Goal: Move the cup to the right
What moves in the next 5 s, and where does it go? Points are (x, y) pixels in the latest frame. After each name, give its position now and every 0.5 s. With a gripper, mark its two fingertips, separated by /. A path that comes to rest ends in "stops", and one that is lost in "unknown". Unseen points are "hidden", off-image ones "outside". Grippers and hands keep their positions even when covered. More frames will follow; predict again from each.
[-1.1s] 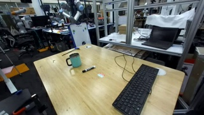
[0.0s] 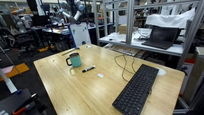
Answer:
teal mug with black handle: (75, 60) (75, 60) (75, 60) (75, 60) (75, 60) (75, 60) (75, 60) (75, 60) (78, 58) (81, 54) (86, 58)
black robot gripper: (36, 16)/(38, 15) (43, 27)/(46, 25) (50, 37)/(54, 34) (56, 45)/(60, 42) (61, 52)/(65, 47) (65, 56)/(67, 51) (67, 58)/(68, 55) (69, 60)/(69, 58) (71, 58)/(72, 57) (74, 55)/(75, 53) (78, 58)/(79, 57)

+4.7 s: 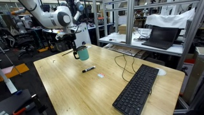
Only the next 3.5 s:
teal mug with black handle: (82, 53) (88, 61) (90, 66) (90, 72) (89, 76) stops
black robot gripper: (75, 54)/(76, 52) (79, 60)/(80, 59) (80, 66)/(81, 65) (80, 72)/(81, 70) (79, 75)/(80, 73) (77, 75)/(80, 69) (70, 69)/(74, 62) (64, 64)/(68, 57)

